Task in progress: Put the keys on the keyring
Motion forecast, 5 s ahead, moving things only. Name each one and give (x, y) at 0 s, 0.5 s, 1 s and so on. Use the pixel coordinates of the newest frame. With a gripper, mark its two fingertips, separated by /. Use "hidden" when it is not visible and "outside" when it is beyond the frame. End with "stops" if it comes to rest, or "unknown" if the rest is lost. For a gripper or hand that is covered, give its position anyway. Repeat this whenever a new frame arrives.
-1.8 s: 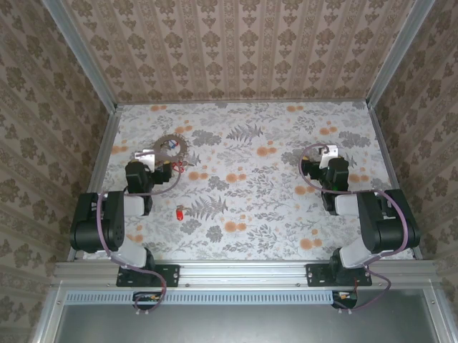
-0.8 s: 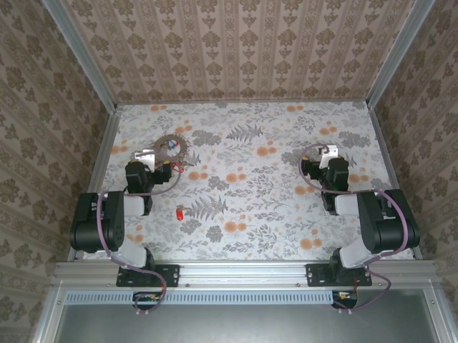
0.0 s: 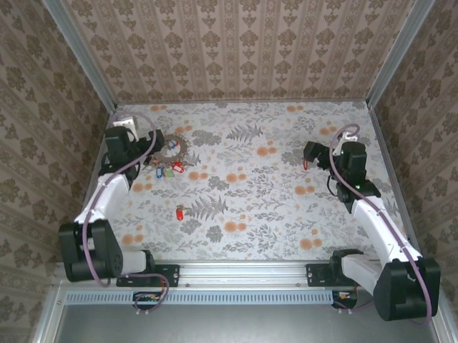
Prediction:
metal ring disc with tagged keys: (170, 149) (170, 149) (170, 149) (170, 150) (188, 154) (230, 174) (245, 180) stops
robot's left gripper: (134, 140)/(157, 134) (163, 144)/(177, 137) (173, 152)/(186, 145) (182, 156)/(195, 151) (201, 160)/(214, 156) (248, 188)/(259, 189) (222, 163)/(232, 162) (229, 177)/(234, 176) (233, 180)/(237, 180) (235, 183)/(237, 183) (237, 183)/(237, 183)
robot's right gripper: (310, 144)/(333, 152) (293, 160)/(309, 172) (291, 164)/(307, 176) (293, 163)/(309, 176) (296, 166)/(313, 179) (301, 169)/(317, 184) (282, 177)/(292, 184) (265, 166)/(274, 170) (258, 163)/(266, 167) (256, 170)/(263, 174) (259, 174)/(266, 176)

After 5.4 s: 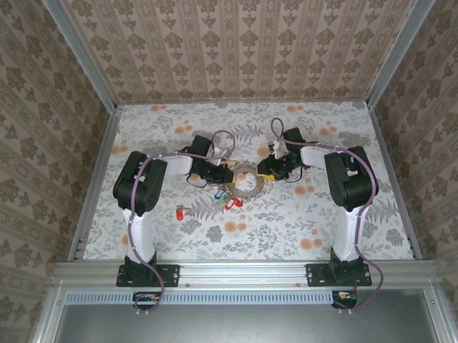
metal ring disc with tagged keys: (245, 182) (244, 181) (244, 181) (243, 180) (241, 177) (252, 156) (251, 144) (251, 142) (249, 135) (248, 127) (246, 122)
robot's left gripper: (234, 182)/(235, 182) (233, 181)/(234, 181) (232, 180)/(232, 180) (231, 179)/(231, 179) (228, 177)/(232, 176) (215, 149)/(227, 146) (230, 148)/(239, 144) (236, 143)/(239, 141) (236, 135)/(236, 135) (233, 127)/(233, 127) (229, 122)/(230, 122)
robot's right gripper: (256, 174)/(262, 177) (257, 171)/(261, 173) (256, 172)/(262, 175) (254, 172)/(257, 174) (256, 169)/(256, 170) (268, 152)/(268, 153) (270, 140)/(270, 140) (268, 138)/(268, 139) (276, 139)/(279, 141) (294, 145)/(304, 145) (272, 166)/(275, 164)

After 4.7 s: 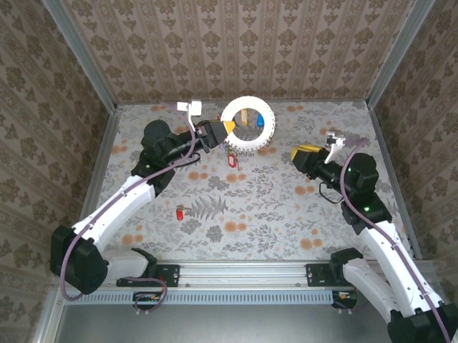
metal ring disc with tagged keys: (248, 124) (246, 120) (244, 117) (242, 115) (242, 116) (241, 117) (240, 116) (240, 115) (238, 114) (235, 115) (236, 121)
robot's left gripper: (232, 123)/(232, 123) (228, 120)/(228, 120) (227, 118)/(227, 119) (226, 119)/(227, 120) (224, 120)/(225, 120) (225, 120)/(226, 120) (225, 120)/(225, 120) (224, 119)/(225, 119) (224, 119)/(224, 119) (220, 120)/(221, 120) (221, 128)/(223, 126)
robot's right gripper: (292, 149)/(299, 147) (256, 174)/(258, 171) (247, 162)/(250, 158) (242, 154)/(245, 150) (239, 153)/(243, 149) (239, 152)/(243, 148) (237, 151)/(242, 146) (239, 147)/(242, 144) (241, 144)/(241, 144) (243, 143)/(243, 143) (248, 140)/(248, 140)

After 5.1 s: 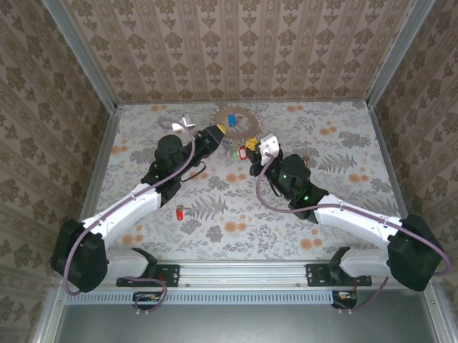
metal ring disc with tagged keys: (236, 123) (253, 153) (253, 183) (254, 190) (256, 191) (256, 191) (256, 191) (254, 189) (256, 180) (256, 164) (257, 148)
robot's left gripper: (222, 130)/(224, 128) (224, 150)/(228, 146) (221, 163)/(227, 159) (226, 165)/(233, 167) (230, 178)/(235, 185) (234, 192)/(242, 193) (241, 194)/(247, 194) (238, 193)/(243, 193) (226, 171)/(236, 171) (233, 159)/(242, 151) (245, 149)/(251, 141)
robot's right gripper: (248, 141)/(249, 141) (256, 146)/(256, 146) (252, 175)/(252, 175) (248, 182)/(248, 181) (252, 179)/(253, 178) (266, 171)/(273, 170) (264, 181)/(272, 181) (264, 184)/(265, 184) (269, 172)/(270, 172) (277, 144)/(277, 145) (272, 142)/(273, 142)

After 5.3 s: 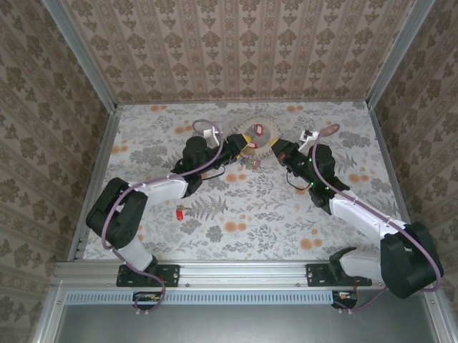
metal ring disc with tagged keys: (257, 139) (255, 135) (251, 125) (253, 123) (254, 123) (254, 124) (254, 124) (254, 124) (256, 126) stops
robot's left gripper: (247, 145)/(250, 139) (243, 138)/(244, 136) (238, 128)/(238, 128) (239, 122)/(239, 122) (238, 125)/(239, 126) (239, 128)/(239, 128) stops
robot's right gripper: (270, 142)/(271, 142) (276, 145)/(279, 149) (288, 156)/(296, 154) (256, 168)/(260, 163) (257, 156)/(263, 151) (260, 160)/(264, 156) (255, 162)/(258, 158) (257, 161)/(262, 156) (253, 163)/(260, 156) (255, 165)/(261, 158) (248, 166)/(254, 158)

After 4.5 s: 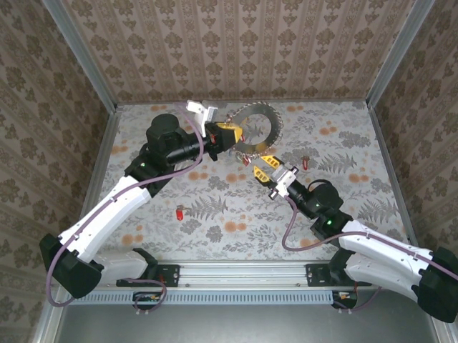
robot's right gripper: (255, 165)/(261, 158) (248, 166)/(254, 158) (249, 164)/(255, 156) (251, 163)/(258, 156) (250, 163)/(256, 156) (249, 164)/(255, 157) (251, 161)/(258, 154) (249, 163)/(255, 156) (246, 164)/(253, 157) (250, 160)/(257, 154) (251, 157)/(256, 152)

